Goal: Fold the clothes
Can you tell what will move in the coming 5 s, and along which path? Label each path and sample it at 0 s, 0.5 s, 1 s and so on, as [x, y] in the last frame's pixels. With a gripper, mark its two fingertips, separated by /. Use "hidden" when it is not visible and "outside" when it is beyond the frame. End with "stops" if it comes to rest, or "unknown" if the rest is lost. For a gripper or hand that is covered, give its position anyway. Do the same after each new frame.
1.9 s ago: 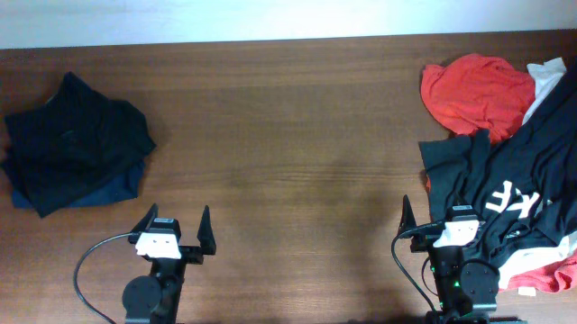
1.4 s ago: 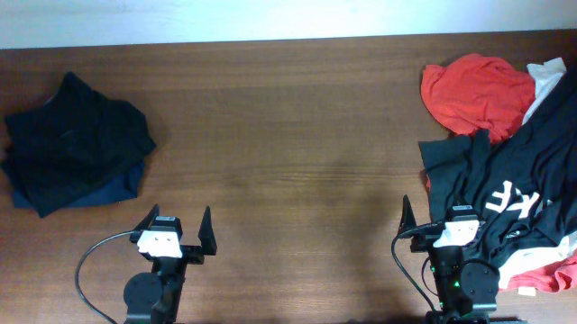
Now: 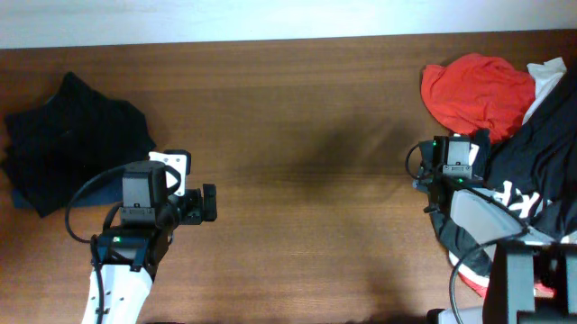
dark green Nike T-shirt: [516, 180] [518, 183] [511, 183] [505, 184] [503, 184] [510, 178] [520, 126] [460, 132] [391, 162] [372, 178] [361, 169]
red shirt: [475, 126] [475, 126] [472, 127] [469, 128] [468, 129] [467, 130] [466, 131] [466, 132] [466, 134] [464, 135] [461, 136]
robot's left gripper: [168, 190]/[213, 191] [167, 188]/[213, 189] [168, 188]/[213, 188] [168, 188]/[213, 189] [168, 188]/[213, 188] [168, 188]/[213, 188] [167, 186]/[213, 186] [167, 186]/[213, 186] [171, 185]/[216, 187] [242, 200]/[275, 198] [251, 159]/[251, 159]
robot's right gripper: [430, 173]/[462, 185] [456, 163]/[456, 163] [504, 151]/[507, 153] [454, 193]/[480, 201] [448, 202]/[462, 208] [460, 205]/[460, 205] [509, 84]/[510, 84] [351, 119]/[351, 118] [298, 131]/[338, 109] [395, 127]/[446, 128] [415, 123]/[467, 128]

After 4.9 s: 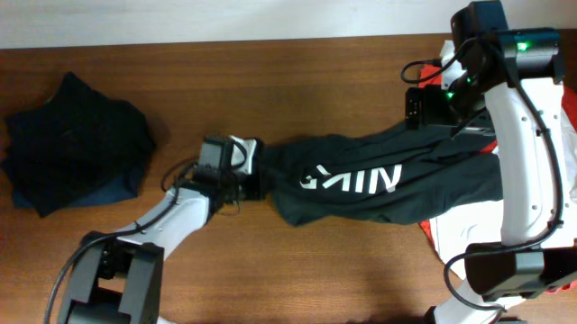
dark green Nike T-shirt: [383, 176] [272, 142] [269, 141] [269, 141] [268, 143] [256, 149] [252, 150] [252, 150] [245, 156] [236, 164] [236, 164]
red shirt: [464, 135] [450, 138] [450, 138] [450, 138] [450, 138] [450, 138] [451, 138] [454, 139] [462, 144] [466, 147] [466, 147]
white shirt with green print: [509, 191] [505, 193] [505, 193] [505, 193] [505, 193] [505, 193] [507, 193] [511, 193] [522, 193] [527, 192] [527, 192]
robot's left gripper: [273, 181]/[273, 181] [125, 93]/[160, 87] [241, 190]/[276, 176] [281, 208]/[313, 186] [271, 204]/[275, 202] [203, 212]/[203, 212] [176, 206]/[176, 206] [176, 207]/[176, 207] [175, 213]/[175, 213] [127, 222]/[127, 222] [129, 218]/[129, 218]
robot's right gripper: [408, 124]/[460, 128] [424, 122]/[476, 129] [424, 122]/[476, 129] [424, 122]/[476, 129] [424, 122]/[476, 129] [427, 136]/[459, 140] [389, 180]/[389, 180] [421, 218]/[421, 218] [469, 238]/[470, 238] [387, 150]/[403, 153] [368, 167]/[370, 167]

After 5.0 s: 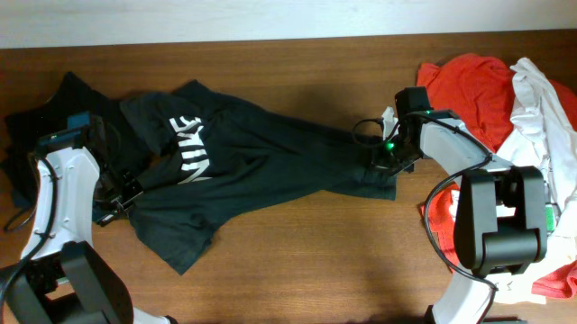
dark green Nike T-shirt: [236, 164] [244, 158] [252, 151] [253, 150] [257, 146] [272, 149] [294, 158] [316, 167] [275, 80] [271, 56] [277, 85]
robot's left gripper: [129, 218]/[129, 218] [129, 217]/[129, 217] [130, 215]/[130, 215] [130, 215]/[130, 215] [131, 213]/[131, 213] [145, 208]/[145, 208] [109, 131]/[109, 131] [62, 80]/[62, 80] outside outside [191, 137]/[191, 137]
robot's right gripper: [368, 167]/[370, 167] [396, 52]/[409, 57] [388, 137]/[401, 142] [383, 147]/[387, 149] [412, 102]/[412, 102] [426, 159]/[427, 159] [488, 109]/[488, 109] [553, 99]/[553, 99] outside outside [455, 151]/[455, 151]

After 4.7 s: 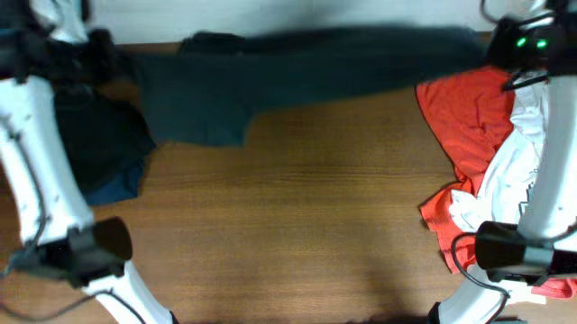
dark green Nike T-shirt: [275, 72] [278, 93] [281, 114] [284, 135] [284, 126] [284, 123] stops
robot's left gripper: [139, 69]/[139, 69] [189, 171]/[189, 171] [142, 209]/[142, 209] [138, 192]/[138, 192] [153, 140]/[153, 140] [158, 141]/[171, 133] [203, 152]/[223, 151] [220, 174]/[241, 179] [231, 176]/[231, 176] [232, 121]/[233, 121] [170, 144]/[207, 141]
robot's right gripper: [493, 64]/[493, 64] [447, 180]/[448, 180] [445, 209]/[446, 209] [448, 192]/[448, 192] [439, 136]/[440, 136] [415, 118]/[439, 126] [409, 170]/[430, 178] stops

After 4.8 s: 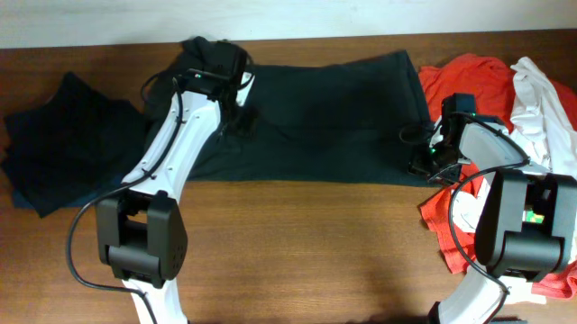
dark green Nike T-shirt: [284, 121] [284, 121] [284, 121] [284, 121] [284, 121] [282, 125] [276, 148] [274, 163] [274, 163] [276, 165] [278, 167]
folded black garment: [76, 144] [76, 144] [75, 144] [70, 144] [52, 146] stops
folded blue garment: [78, 167] [78, 167] [78, 167] [73, 168] [54, 170] stops
robot's left gripper: [216, 123]/[250, 132] [164, 172]/[196, 163] [161, 172]/[193, 162] [105, 178]/[135, 160] [115, 138]/[149, 125] [175, 160]/[206, 154] [147, 219]/[181, 207] [130, 137]/[172, 125] [161, 93]/[193, 86] [195, 90]/[195, 90] [202, 122]/[202, 122]
robot's right gripper: [409, 173]/[429, 180] [409, 174]/[429, 182] [414, 164]/[433, 170] [415, 169]/[433, 176] [414, 165]/[434, 173] [412, 158]/[432, 165] [406, 215]/[429, 222] [417, 170]/[444, 178] [416, 163]/[444, 171] [414, 124]/[444, 131] [373, 80]/[405, 83]

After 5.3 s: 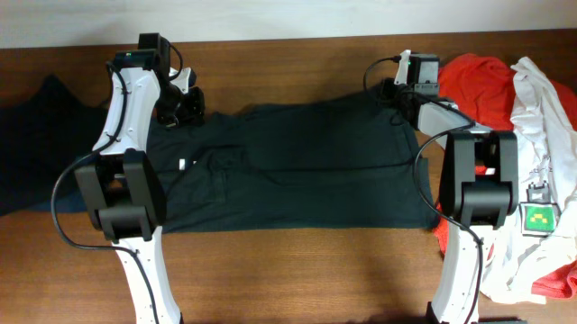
dark green Nike T-shirt: [278, 167] [279, 171] [279, 189] [281, 196] [280, 196] [276, 197] [275, 197] [280, 196] [285, 193] [263, 195] [263, 195]
robot's left gripper: [204, 123]/[204, 123] [178, 124]/[178, 124] [160, 159]/[160, 159] [157, 202]/[176, 196] [160, 172]/[171, 168] [118, 208]/[130, 200] [111, 197]/[128, 184] [118, 192]/[136, 180] [116, 193]/[137, 178] [116, 192]/[137, 178] [134, 188]/[161, 177]
robot's right gripper: [378, 87]/[390, 88] [406, 101]/[406, 101] [426, 152]/[426, 152] [428, 166]/[438, 167] [427, 166]/[439, 167] [427, 166]/[439, 167] [416, 168]/[439, 171] [414, 197]/[414, 197] [391, 167]/[392, 167] [299, 180]/[322, 174] [339, 181]/[381, 178]

